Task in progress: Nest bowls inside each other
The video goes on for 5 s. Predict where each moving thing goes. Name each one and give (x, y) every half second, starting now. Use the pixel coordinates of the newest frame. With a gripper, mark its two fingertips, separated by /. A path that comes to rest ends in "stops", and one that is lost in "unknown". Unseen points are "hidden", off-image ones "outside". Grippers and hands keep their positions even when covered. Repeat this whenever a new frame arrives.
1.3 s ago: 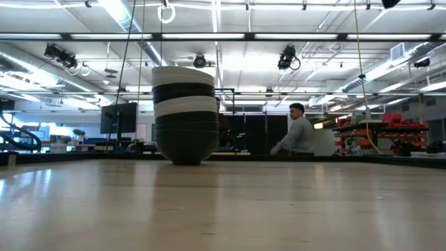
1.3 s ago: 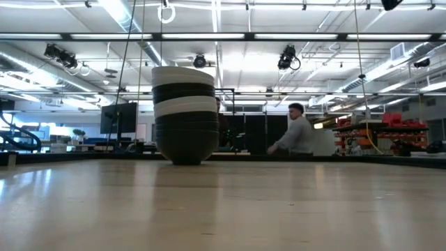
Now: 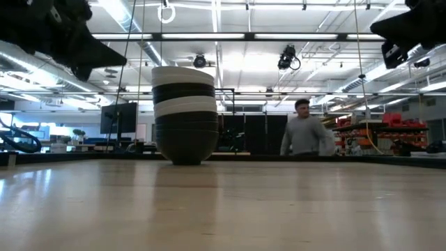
left gripper: (126, 62)/(126, 59) (136, 75)/(136, 72) (139, 77)/(139, 75) (144, 85)/(144, 82) (155, 89)/(155, 85) (156, 93)/(156, 90) (148, 101)/(149, 99) (149, 103)/(149, 100) (152, 86)/(152, 82) (154, 74)/(154, 71) (154, 74)/(154, 71)
right gripper: (371, 29)/(371, 26) (367, 34)/(368, 31) (367, 49)/(367, 47) (365, 45)/(365, 42) (369, 25)/(370, 21) (370, 32)/(371, 28) (368, 37)/(369, 33) (362, 53)/(363, 50) (359, 37)/(359, 33) (356, 26)/(357, 22) (353, 39)/(354, 35)

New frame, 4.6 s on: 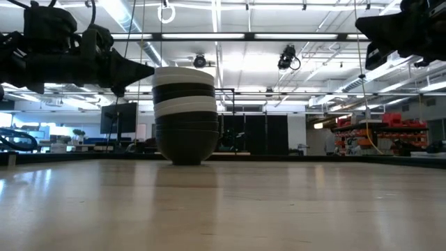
right gripper: (355, 25)/(356, 21) (352, 43)/(353, 39) stops

